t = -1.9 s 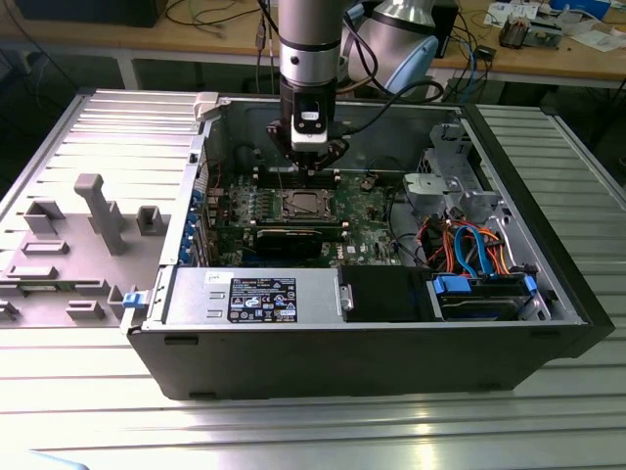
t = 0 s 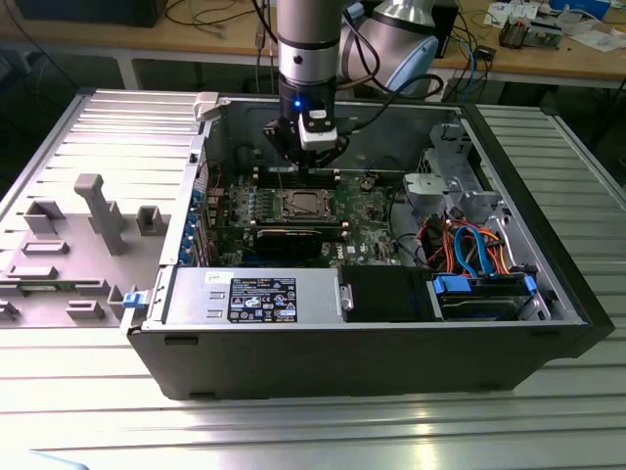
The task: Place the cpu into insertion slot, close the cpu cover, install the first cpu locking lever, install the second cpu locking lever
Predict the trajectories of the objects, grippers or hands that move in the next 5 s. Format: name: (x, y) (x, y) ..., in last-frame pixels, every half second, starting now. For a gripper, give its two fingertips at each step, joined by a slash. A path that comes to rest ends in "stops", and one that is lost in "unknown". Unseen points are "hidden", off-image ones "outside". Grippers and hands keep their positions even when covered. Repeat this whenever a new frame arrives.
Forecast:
gripper: (305, 182)/(304, 182) (304, 183)/(303, 182) (295, 182)/(295, 182) (292, 182)/(292, 182) (291, 182)/(291, 182) (288, 182)/(287, 182) (287, 182)/(287, 182) (285, 182)/(285, 182) (282, 182)/(282, 182) (277, 182)/(277, 182) (277, 182)/(277, 182)

